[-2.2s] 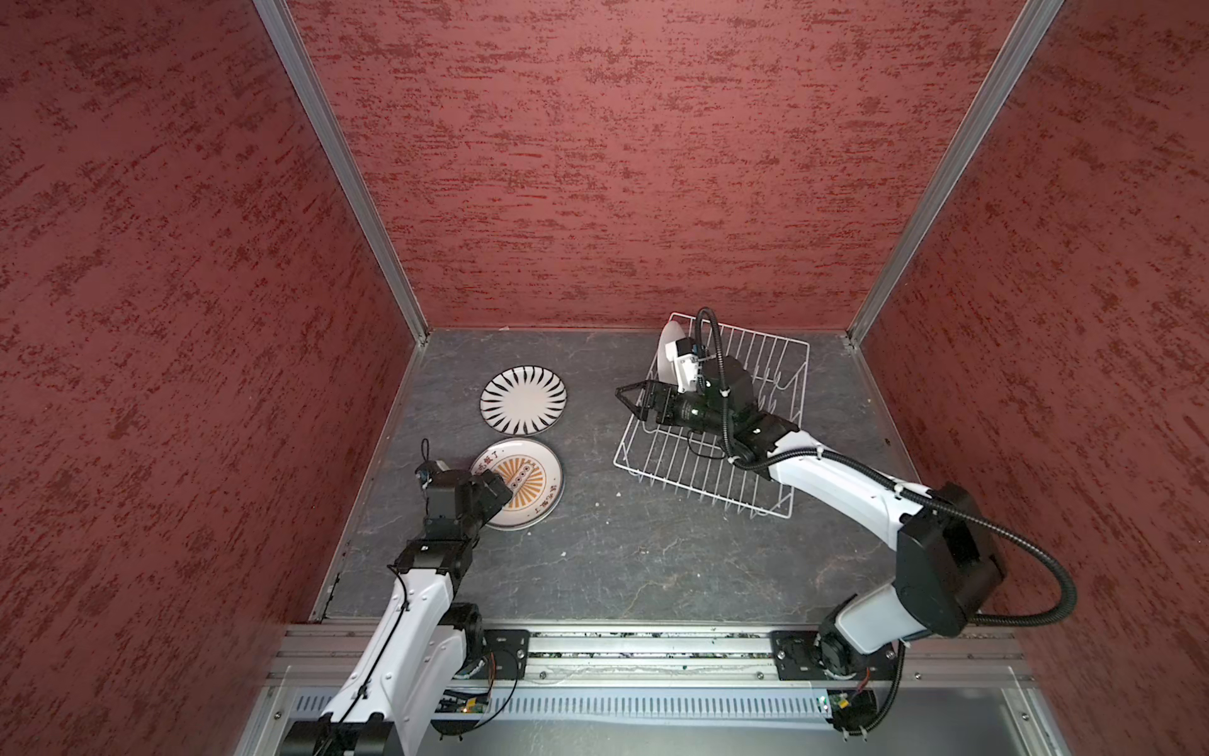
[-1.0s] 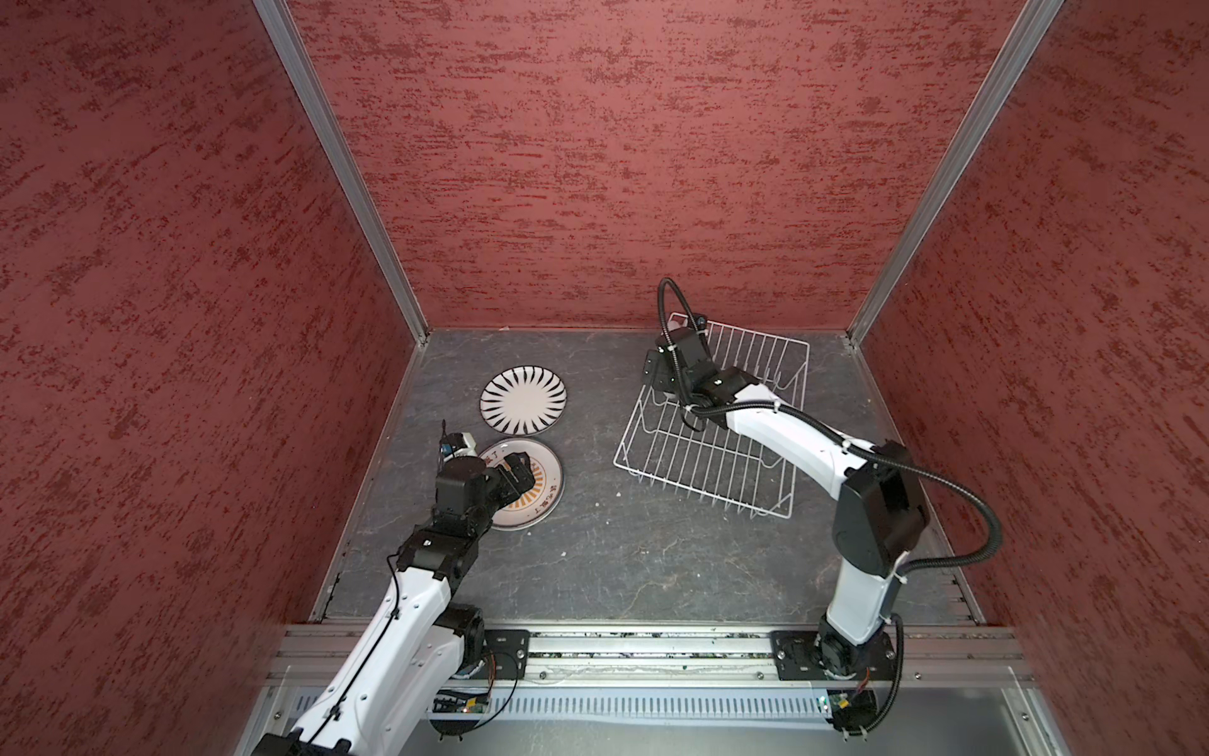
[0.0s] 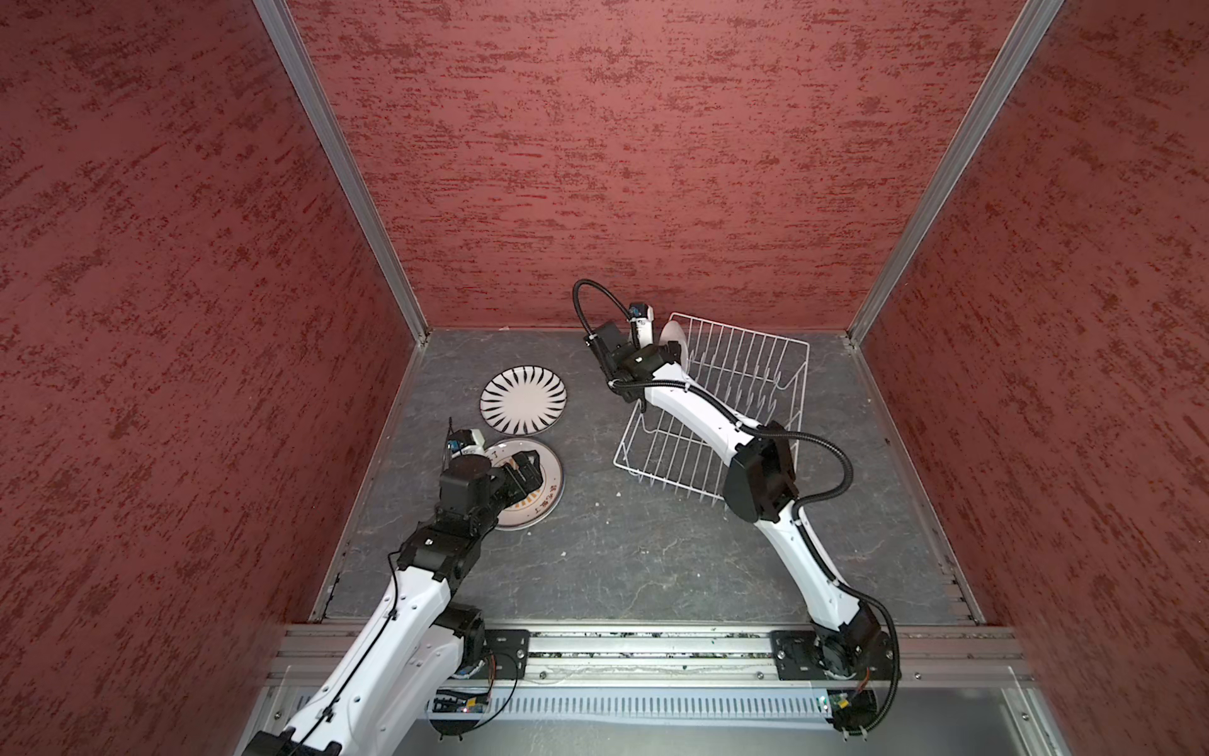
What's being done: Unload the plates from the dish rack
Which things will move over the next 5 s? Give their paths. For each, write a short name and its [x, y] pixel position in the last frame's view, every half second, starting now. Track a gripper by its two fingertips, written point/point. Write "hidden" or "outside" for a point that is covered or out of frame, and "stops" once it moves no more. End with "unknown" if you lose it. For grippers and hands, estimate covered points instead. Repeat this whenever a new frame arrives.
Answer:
robot's right gripper: [643, 348]/[680, 347] [654, 344]/[686, 343] [661, 345]/[689, 344] [666, 352]/[687, 352] [672, 357]/[687, 356] [676, 360]/[689, 360] stops

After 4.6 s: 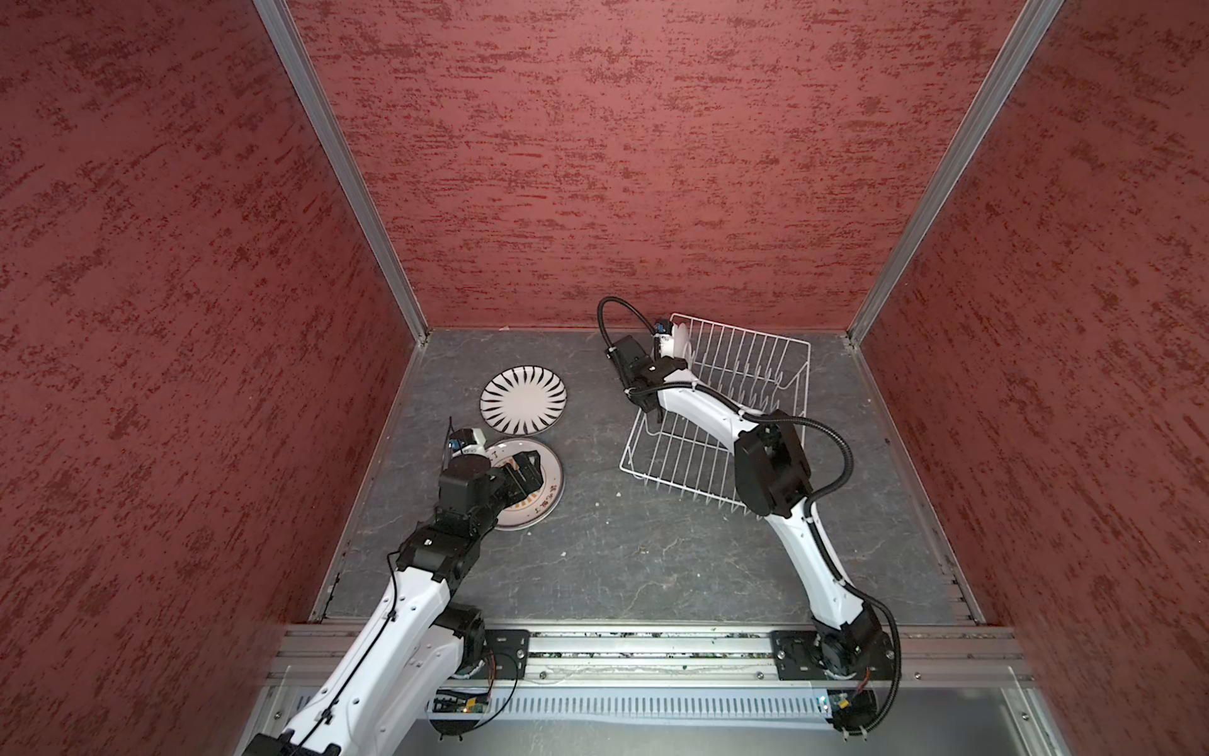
white plate with green lettered rim: [676, 355] [678, 355] [676, 350] [681, 337] [670, 321] [653, 316] [615, 358] [596, 392] [585, 412] [580, 416] [570, 419]
robot's left gripper: [498, 474]/[537, 455] [498, 474]/[537, 455] [497, 474]/[536, 455] [497, 474]/[536, 455] [496, 475]/[536, 455] [497, 472]/[536, 454] [510, 468]/[543, 455] [516, 455]/[537, 442] [530, 442]/[547, 434] [544, 433]/[547, 431] [532, 432]/[533, 432]
robot's right gripper: [682, 363]/[688, 363] [683, 358]/[685, 358] [684, 355]/[686, 355] [686, 345]/[688, 345] [676, 329]/[678, 330] [663, 329]/[666, 329] [636, 360]/[638, 359] [614, 397]/[615, 396] [608, 412]/[609, 412] [602, 419]/[603, 419] [595, 421]/[603, 420]

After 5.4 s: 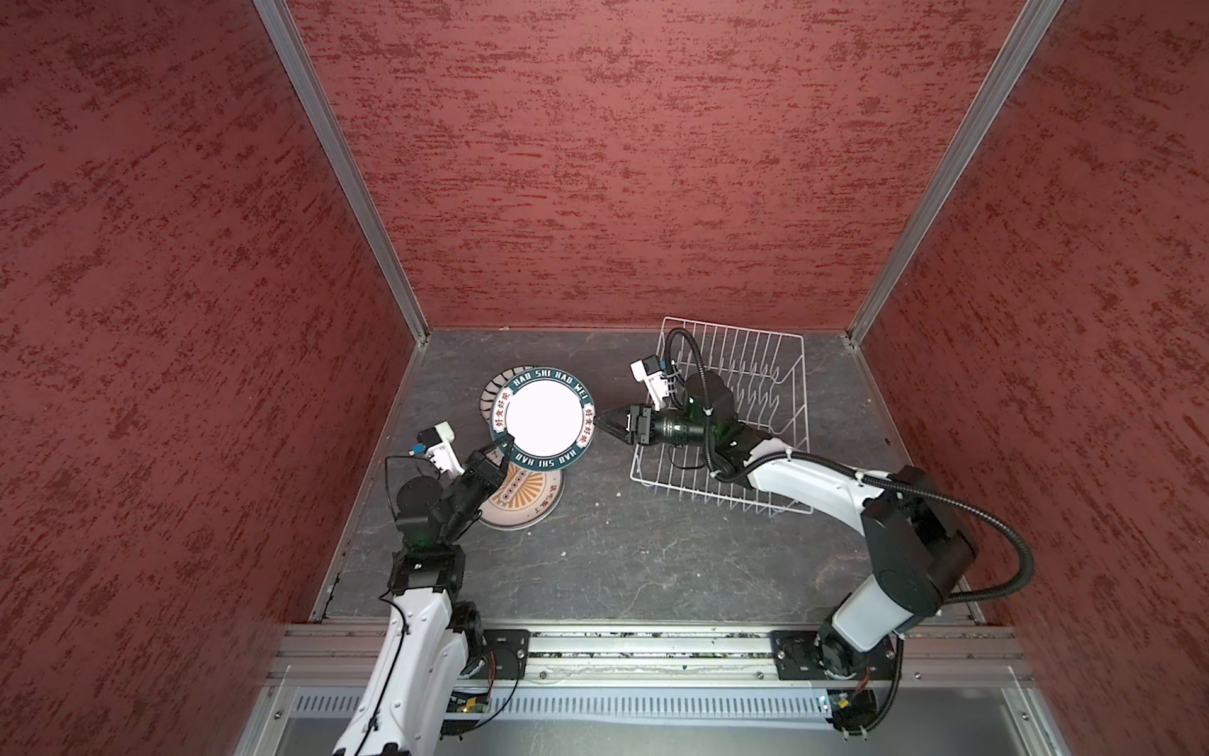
white plate with green lettered rim: [544, 418] [508, 446] [506, 455] [504, 463] [508, 467] [510, 472] stops
robot's left gripper: [510, 438]/[510, 437] [482, 471]/[483, 470] [480, 487]/[480, 485] [480, 488]/[481, 487] [482, 491]/[482, 489] [484, 495]/[485, 493] [485, 500]/[486, 498] [485, 499]/[485, 497] [479, 506]/[487, 488] [473, 506]/[490, 472] [476, 514]/[500, 480]
robot's right gripper: [595, 420]/[606, 419] [606, 410]/[621, 411] [607, 408]/[622, 409] [614, 408]/[631, 409] stops

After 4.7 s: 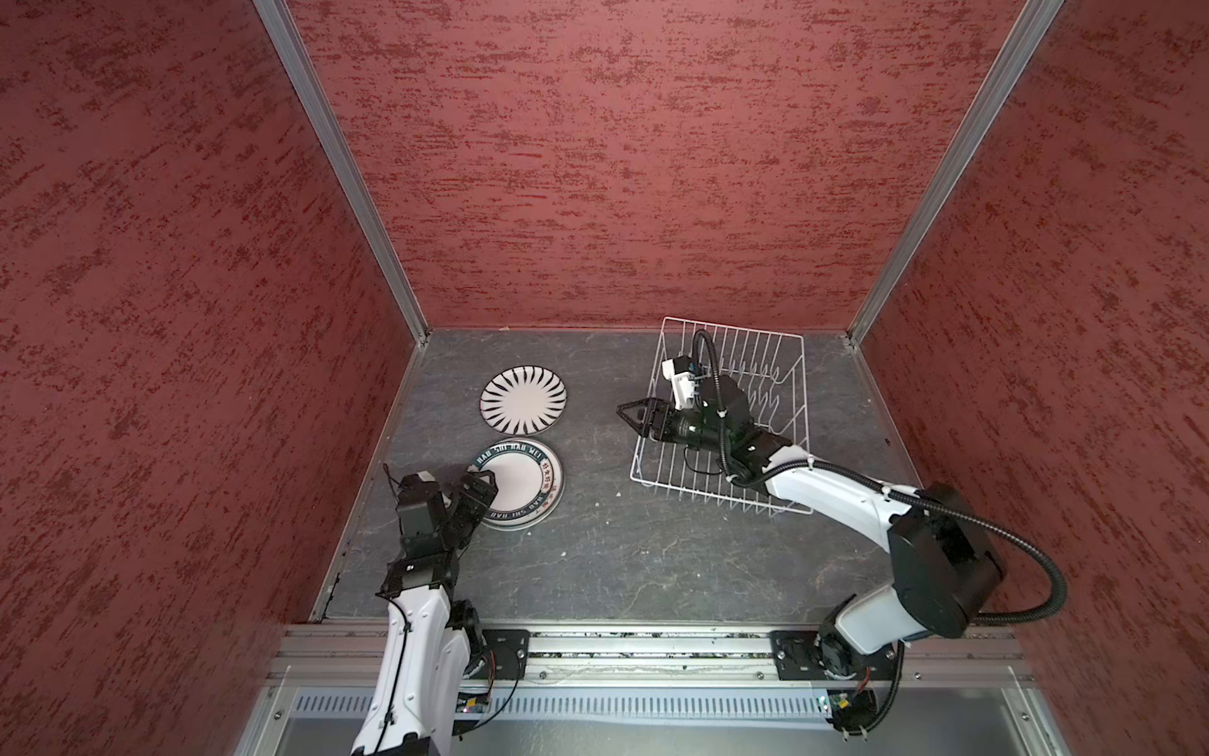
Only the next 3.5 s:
robot's left gripper: [472, 508]/[492, 474] [477, 512]/[504, 479] [467, 489]/[503, 462] [468, 431]/[511, 420] [451, 427]/[500, 419] [450, 430]/[500, 425] [467, 436]/[514, 435] [464, 415]/[509, 410]
robot's right gripper: [618, 410]/[638, 413] [626, 410]/[646, 412] [652, 396]/[680, 403] [757, 394]/[803, 404] [799, 420]/[847, 434] [803, 420]/[850, 432] [798, 413]/[844, 424] [798, 413]/[844, 424]

